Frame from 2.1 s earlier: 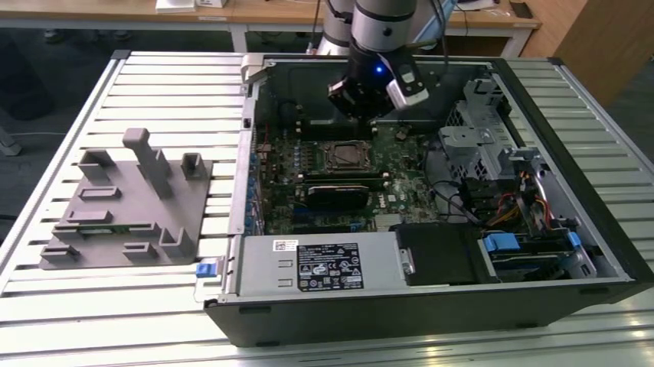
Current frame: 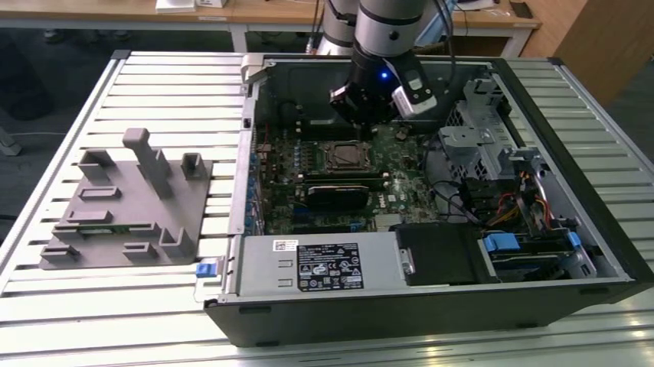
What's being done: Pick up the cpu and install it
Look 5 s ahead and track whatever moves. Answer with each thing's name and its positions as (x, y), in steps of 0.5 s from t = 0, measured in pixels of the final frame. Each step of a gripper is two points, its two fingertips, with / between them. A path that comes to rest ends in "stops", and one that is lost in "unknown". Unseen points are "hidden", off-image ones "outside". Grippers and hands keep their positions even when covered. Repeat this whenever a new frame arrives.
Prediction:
thin metal socket lever: (361, 161) (361, 161) (361, 161) (361, 161) (360, 161) (357, 162) (355, 163) (352, 165) stops
gripper: (363, 143)/(362, 143) (364, 149)/(364, 149) (364, 154)/(364, 154) (362, 157)/(361, 157) (358, 160)/(358, 160) (353, 160)/(353, 160) (349, 163)/(349, 163) (341, 165)/(341, 165) (338, 168)/(338, 168) stops

